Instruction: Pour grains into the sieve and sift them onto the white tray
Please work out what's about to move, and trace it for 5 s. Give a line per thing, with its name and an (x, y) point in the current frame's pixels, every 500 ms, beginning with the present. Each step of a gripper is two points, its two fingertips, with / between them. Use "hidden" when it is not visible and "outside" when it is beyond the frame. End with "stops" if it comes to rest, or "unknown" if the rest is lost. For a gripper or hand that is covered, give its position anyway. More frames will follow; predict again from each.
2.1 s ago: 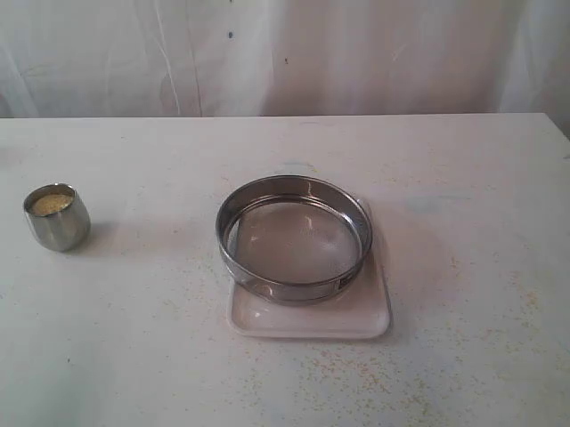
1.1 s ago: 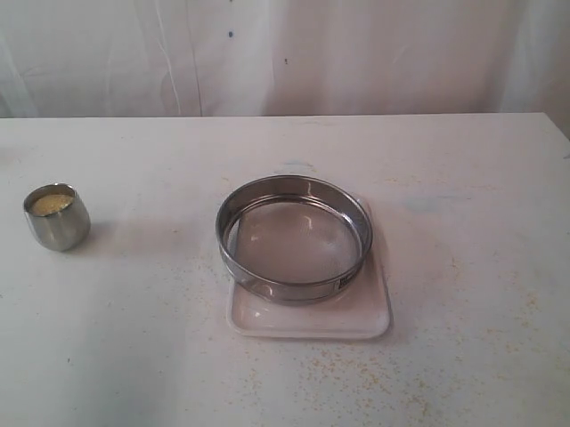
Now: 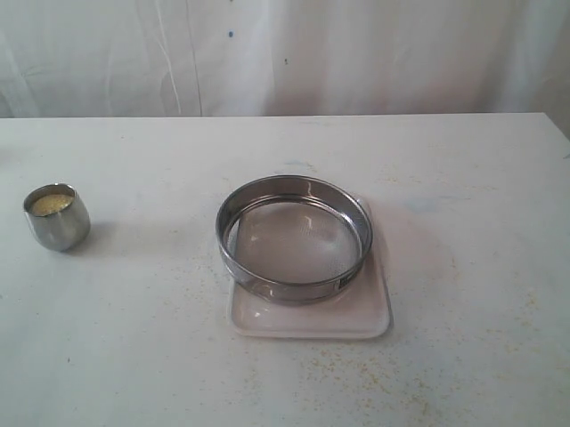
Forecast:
small steel cup: (57, 217) (57, 217) (57, 217) (57, 217) (57, 217) (57, 217) (56, 215) (57, 210) (58, 202) (67, 196) (90, 191)
yellow grains: (53, 210) (53, 210) (53, 210) (53, 210) (53, 210) (53, 210) (52, 208) (53, 204) (55, 196) (64, 189) (88, 185)
robot's left gripper: outside outside outside/(7, 114) (11, 137)/(48, 167) (22, 151)/(59, 186) (23, 161)/(62, 193) (25, 172)/(65, 199) (29, 166)/(70, 187) (32, 153)/(76, 170) (38, 154)/(74, 172) (93, 157)/(124, 176)

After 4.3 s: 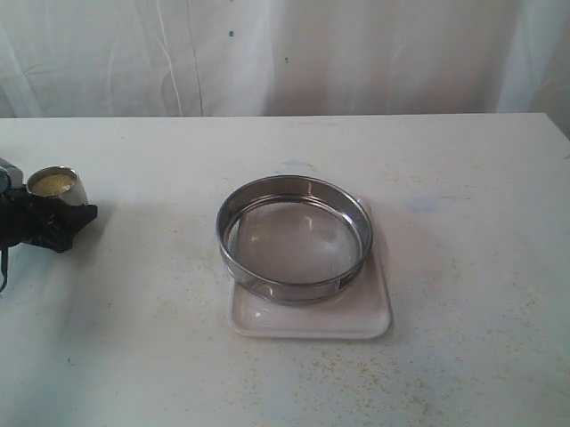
small steel cup: (57, 197) (81, 193) (104, 189) (128, 184) (197, 167) (256, 148) (260, 155) (260, 175) (268, 183) (275, 192) (276, 194)
round steel sieve: (294, 239) (294, 239) (294, 239) (294, 239) (294, 239) (294, 239) (294, 239) (294, 239) (288, 241) (283, 242) (279, 243)
yellow grains: (54, 191) (78, 187) (102, 182) (126, 178) (196, 162) (258, 143) (265, 154) (272, 179) (283, 208) (295, 236) (297, 258)
robot's left gripper: (37, 155)/(73, 172) (63, 156)/(96, 172) (101, 153)/(133, 171) (119, 138)/(150, 157) (190, 88)/(221, 120) (242, 75)/(280, 117) (253, 85)/(280, 138) (261, 97)/(272, 159) (273, 105)/(269, 167) (292, 110)/(278, 171) (302, 121)/(272, 173)

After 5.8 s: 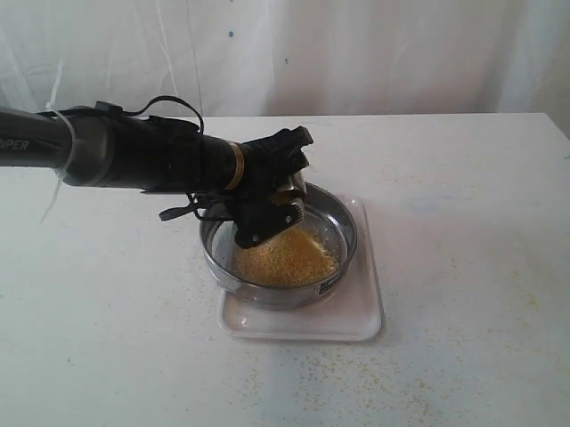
small steel cup: (278, 178) (284, 177) (290, 175) (179, 87) (87, 173) (77, 205) (79, 212) (73, 212) stops
robot's left gripper: (312, 104)/(273, 146) (320, 120)/(268, 146) (324, 115)/(269, 139) outside/(197, 36) (61, 146)/(94, 183) (64, 167)/(100, 189) (65, 174)/(104, 189) outside/(8, 79) outside stops

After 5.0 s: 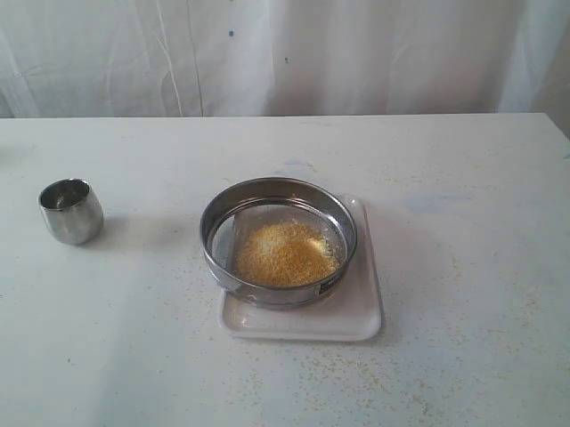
robot's right gripper: outside outside outside outside outside outside outside outside outside outside (409, 207)/(409, 207)

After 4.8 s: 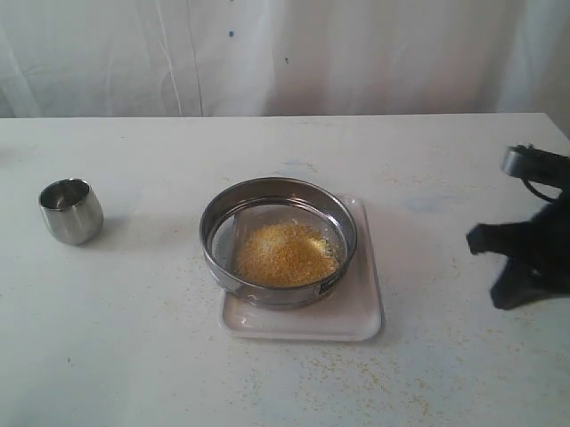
round steel sieve: (279, 243) (279, 243) (279, 243) (279, 243) (286, 245) (305, 237) (323, 261) (306, 227) (300, 224) (298, 231) (294, 223)
yellow grains: (286, 255) (286, 255) (286, 255) (286, 255) (294, 259) (311, 254) (328, 270) (310, 248) (305, 247) (307, 251) (301, 247)
robot's right gripper: (502, 307)/(503, 307) (356, 134)/(356, 134) (355, 170)/(363, 170) (328, 232)/(363, 234) (347, 235)/(350, 235) (368, 219)/(371, 219) (388, 237)/(392, 237) (370, 209)/(373, 209) (363, 205)/(366, 206) (359, 202)/(362, 201) (359, 214)/(362, 214)

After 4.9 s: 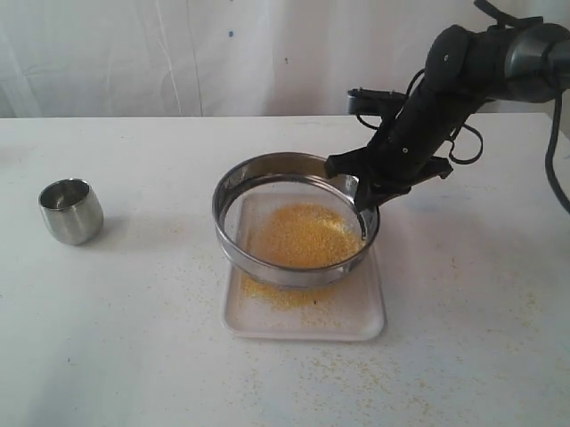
round steel sieve: (296, 220) (289, 234) (284, 236) (282, 222) (283, 224) (295, 232) (303, 235) (295, 231) (289, 226) (286, 229) (288, 246)
yellow grains: (301, 246) (299, 253) (296, 255) (293, 249) (294, 251) (302, 257) (307, 261) (302, 259) (299, 257) (297, 259) (298, 265)
robot's right gripper: (359, 209)/(362, 209) (353, 213)/(356, 213) (348, 212)/(351, 212) (341, 209)/(344, 209) (350, 216)/(353, 216) (355, 213)/(358, 213) (368, 212)/(371, 212) (364, 215)/(367, 215) (353, 214)/(356, 214) (355, 221)/(358, 221) (350, 208)/(353, 208)

